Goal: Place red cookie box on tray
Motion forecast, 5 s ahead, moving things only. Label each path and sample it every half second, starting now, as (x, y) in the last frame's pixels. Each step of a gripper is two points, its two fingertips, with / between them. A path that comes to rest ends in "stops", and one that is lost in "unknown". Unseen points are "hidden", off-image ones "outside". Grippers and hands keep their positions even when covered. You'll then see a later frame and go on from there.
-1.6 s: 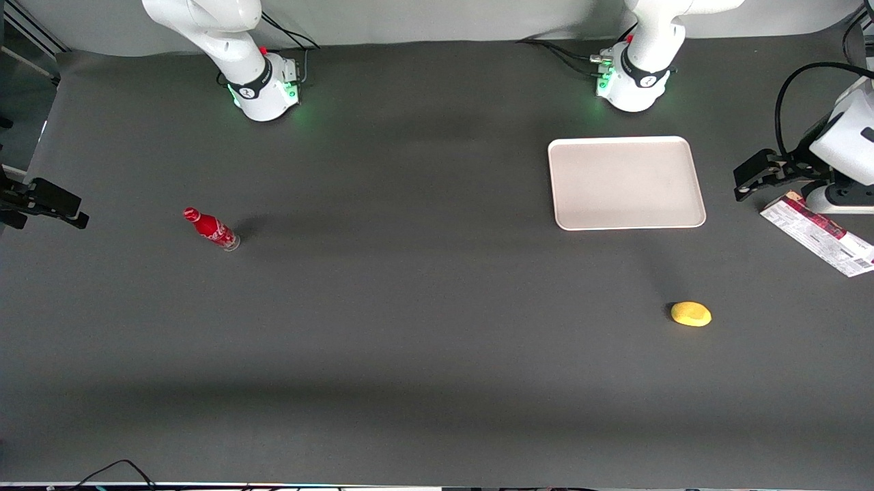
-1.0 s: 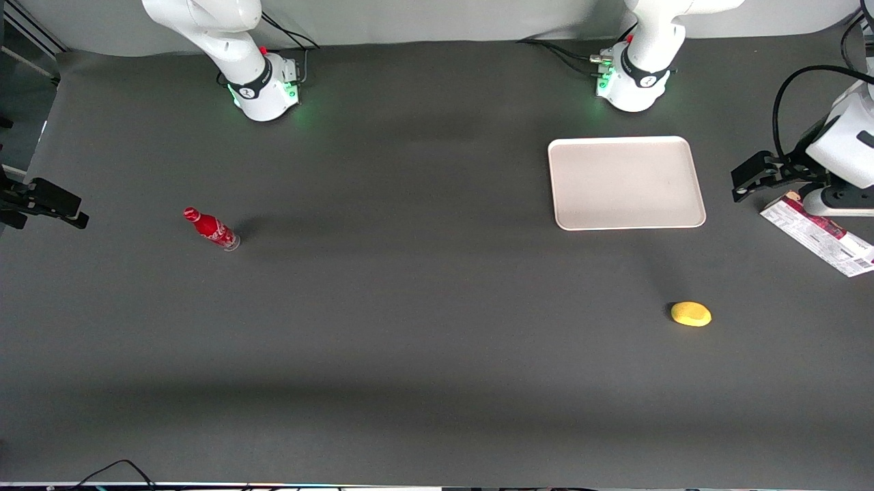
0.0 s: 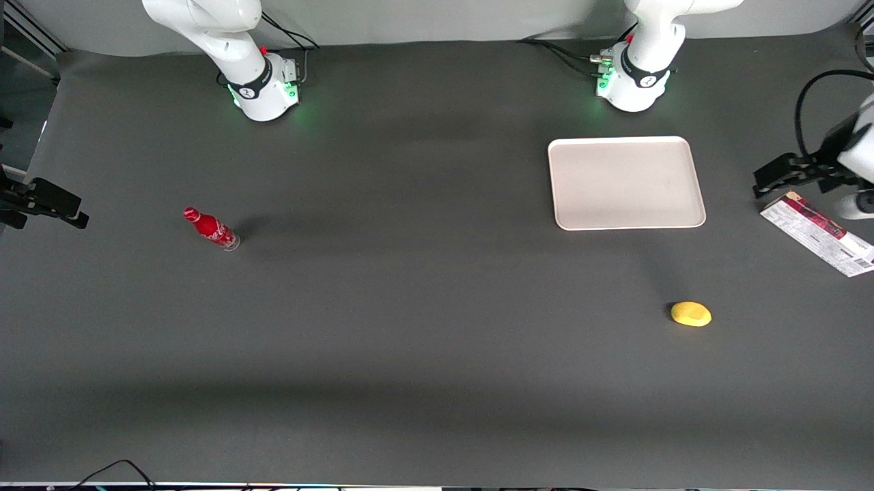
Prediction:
red cookie box: (819, 235) (819, 235) (819, 235) (819, 235) (819, 235) (819, 235) (819, 235) (825, 233) (848, 209) (871, 164) (847, 183)
right gripper: (757, 194)/(755, 176) outside outside outside outside (830, 248)/(843, 237) (816, 250)/(832, 235) (823, 246)/(837, 235) (837, 241)/(852, 232) outside (844, 202)/(856, 196)

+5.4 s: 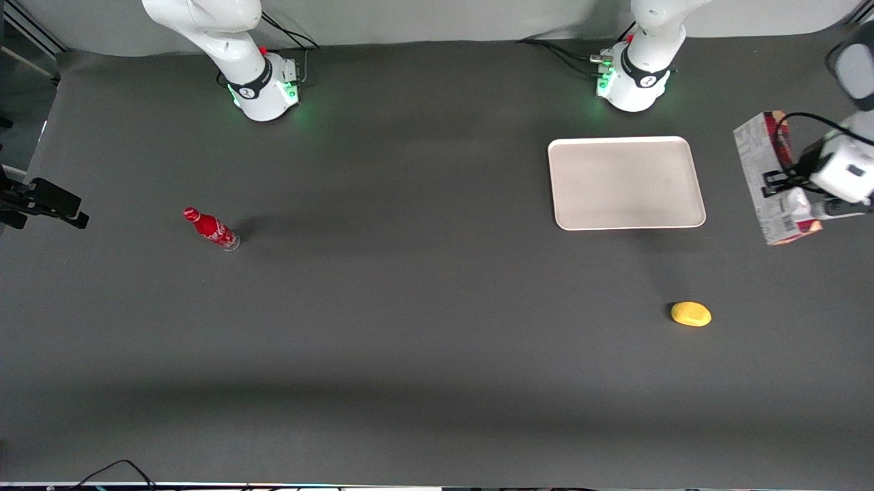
red cookie box: (777, 177) (729, 175) (705, 168) (699, 173) (691, 172) (687, 173) (682, 174) stops
right gripper: (765, 190)/(784, 183) (718, 183)/(736, 179) (694, 174)/(712, 171) (687, 177)/(706, 175) (680, 175)/(698, 172) (682, 175)/(696, 171) (683, 176)/(694, 170) (690, 176)/(698, 167) (724, 175)/(727, 158) (709, 188)/(710, 170) (702, 201)/(704, 182)

